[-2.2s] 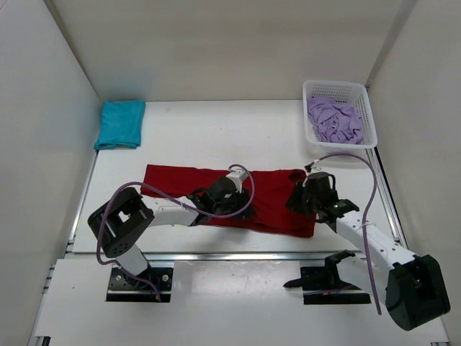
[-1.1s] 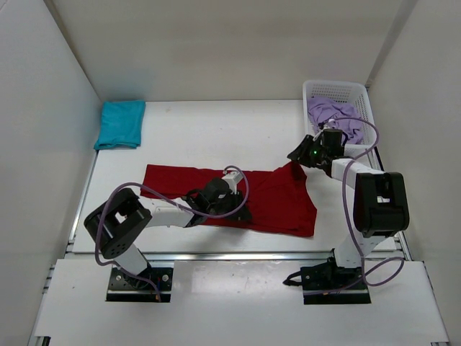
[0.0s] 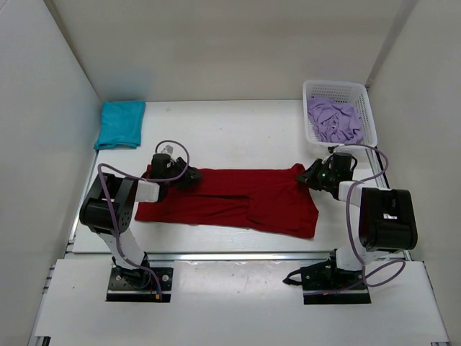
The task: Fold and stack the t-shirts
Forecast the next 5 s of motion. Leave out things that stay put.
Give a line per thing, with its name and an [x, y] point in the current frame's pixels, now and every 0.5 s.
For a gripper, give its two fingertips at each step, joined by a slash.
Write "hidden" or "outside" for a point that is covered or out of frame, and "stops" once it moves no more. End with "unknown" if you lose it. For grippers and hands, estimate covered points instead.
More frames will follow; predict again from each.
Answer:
red t-shirt: [233, 199] [233, 199] [233, 199] [233, 199] [219, 178] [206, 159] [206, 159] [215, 161] [238, 169] [238, 169] [239, 173]
robot's left gripper: [198, 179]/[202, 175] [201, 172]/[206, 168] [203, 189]/[208, 187] [190, 192]/[194, 188] [193, 178]/[199, 176] [187, 189]/[193, 187] [185, 192]/[192, 189] [188, 193]/[195, 192] [195, 208]/[203, 208] [181, 216]/[191, 216] [192, 221]/[192, 221]
robot's right gripper: [296, 177]/[298, 178] [293, 172]/[300, 176] [297, 197]/[299, 198] [287, 189]/[290, 190] [249, 154]/[250, 154] [237, 129]/[246, 129] [215, 190]/[226, 190] [219, 183]/[220, 183] [267, 193]/[275, 195] [249, 233]/[257, 233] [249, 240]/[250, 240]

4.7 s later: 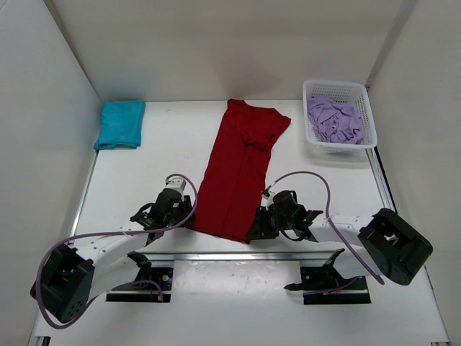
red t-shirt: [238, 169] [239, 176] [243, 160] [245, 152] [246, 151] [242, 156] [237, 165] [237, 168] [237, 178] [237, 181] [238, 163]
robot's left gripper: [187, 217]/[195, 217] [197, 231]/[197, 231] [211, 175]/[211, 175] [218, 151]/[218, 151] [205, 152]/[209, 151] [213, 187]/[214, 186] [199, 205]/[208, 203] [206, 213]/[216, 212] [214, 216]/[214, 216] [201, 209]/[201, 209] [207, 145]/[207, 145]
robot's right gripper: [245, 237]/[250, 237] [252, 246]/[253, 246] [269, 185]/[270, 186] [273, 159]/[275, 160] [273, 157]/[275, 158] [263, 192]/[264, 192] [269, 201]/[275, 202] [272, 204]/[281, 205] [270, 209]/[272, 209] [270, 206]/[271, 206] [267, 135]/[269, 136]

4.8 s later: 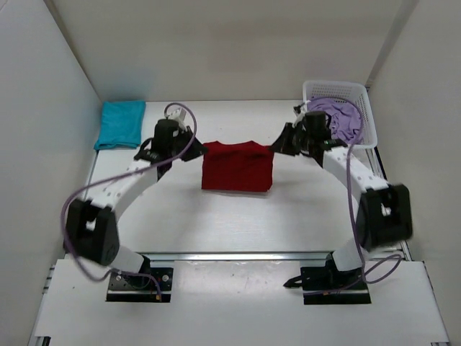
red t-shirt: [237, 167] [238, 158] [238, 159] [239, 160] [242, 160] [226, 129] [165, 102] [117, 116] stops
robot's left gripper: [207, 150]/[207, 150] [194, 141]/[199, 138] [220, 173]/[223, 172] [203, 183]/[211, 179] [207, 164]/[217, 160] [235, 134]/[235, 134] [118, 118]/[127, 103] [139, 152]/[146, 135] [227, 167]/[244, 166] [236, 211]/[252, 216] [237, 214]/[252, 219]
robot's right gripper: [270, 148]/[271, 149] [263, 132]/[271, 135] [262, 175]/[263, 175] [266, 179]/[269, 180] [260, 176]/[268, 178] [267, 190]/[275, 191] [266, 197]/[273, 199] [260, 202]/[266, 202] [274, 158]/[276, 158] [326, 125]/[331, 128] [321, 116]/[334, 120]

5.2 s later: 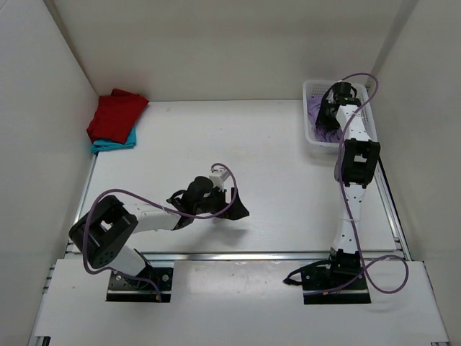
purple t-shirt: [335, 121] [334, 120] [302, 93] [251, 154] [227, 185] [227, 185] [227, 185] [228, 183] [234, 160] [239, 137] [245, 128]
robot's left gripper: [234, 209]/[248, 213] [227, 201]/[242, 204] [201, 175]/[214, 172] [170, 165]/[182, 159] [171, 182]/[186, 175] [172, 188]/[182, 183] [170, 196]/[182, 191] [173, 192]/[186, 185] [188, 192]/[188, 192] [187, 116]/[187, 116] [139, 90]/[139, 90]
robot's right gripper: [318, 126]/[327, 129] [325, 115]/[328, 116] [297, 45]/[300, 44] [267, 122]/[269, 122] [254, 153]/[255, 153] [215, 189]/[223, 186] [208, 189]/[214, 188] [216, 187]/[217, 187] [273, 198]/[274, 198] [291, 139]/[292, 139] [344, 69]/[346, 68]

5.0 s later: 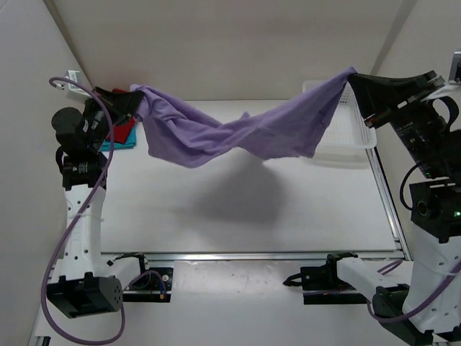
purple t-shirt: [245, 128] [243, 154] [225, 84] [225, 109] [225, 138] [226, 147] [226, 149] [227, 150] [233, 147] [234, 160] [230, 142]
robot's left gripper: [141, 92]/[141, 92] [170, 121]/[170, 121] [144, 62]/[144, 62] [179, 129]/[189, 120] [150, 139]/[156, 134] [150, 169]/[158, 160] [153, 158]/[156, 155] [152, 155]/[152, 155] [138, 91]/[138, 91] [116, 76]/[116, 76] [153, 103]/[153, 103]
robot's right gripper: [345, 70]/[347, 69] [296, 78]/[298, 79] [316, 63]/[317, 63] [296, 169]/[298, 170] [288, 179]/[290, 180] [282, 193]/[284, 193] [284, 192]/[285, 192] [288, 193]/[289, 193] [321, 118]/[324, 118] [344, 37]/[346, 37] [297, 78]/[299, 79]

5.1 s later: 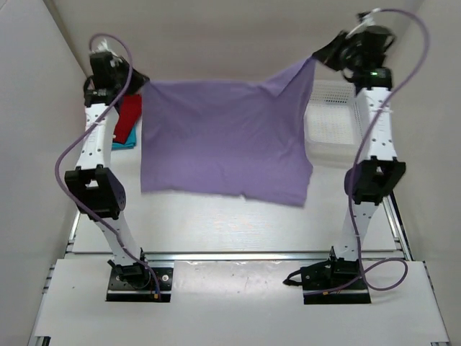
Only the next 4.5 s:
purple t-shirt: [229, 137] [235, 69] [234, 135] [234, 139] [234, 142] [257, 146] [234, 181] [234, 118] [230, 73] [216, 138]
robot's left gripper: [147, 78]/[147, 78] [113, 48]/[113, 48] [136, 166]/[136, 166] [143, 192]/[143, 192] [150, 122]/[150, 122] [105, 67]/[105, 67] [140, 124]/[140, 124] [135, 67]/[135, 67] [107, 43]/[107, 43] [128, 158]/[128, 158]
robot's right gripper: [314, 53]/[316, 54] [355, 27]/[357, 28] [306, 182]/[307, 183] [299, 213]/[300, 214] [319, 147]/[321, 148] [358, 55]/[361, 55] [295, 91]/[297, 90] [336, 25]/[338, 26] [346, 16]/[349, 16] [294, 163]/[295, 163]

